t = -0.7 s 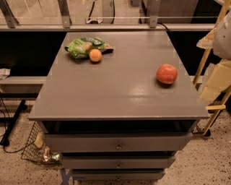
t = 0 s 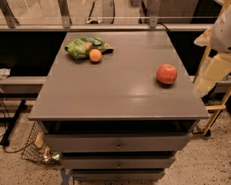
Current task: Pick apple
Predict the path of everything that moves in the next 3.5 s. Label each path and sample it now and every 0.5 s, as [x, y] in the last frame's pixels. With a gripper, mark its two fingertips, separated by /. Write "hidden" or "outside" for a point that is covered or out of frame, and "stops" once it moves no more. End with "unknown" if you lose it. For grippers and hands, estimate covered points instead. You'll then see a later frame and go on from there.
red apple: [167, 74] [167, 74] [167, 74] [167, 74] [167, 74] [166, 75] [163, 72] [161, 68]
robot gripper: [197, 94]/[196, 43] [184, 81]/[186, 39] [176, 80]/[181, 44] [170, 85]/[178, 53] [165, 86]/[173, 57] [161, 84]/[166, 63] [158, 78]/[162, 61] [156, 74]/[159, 57]

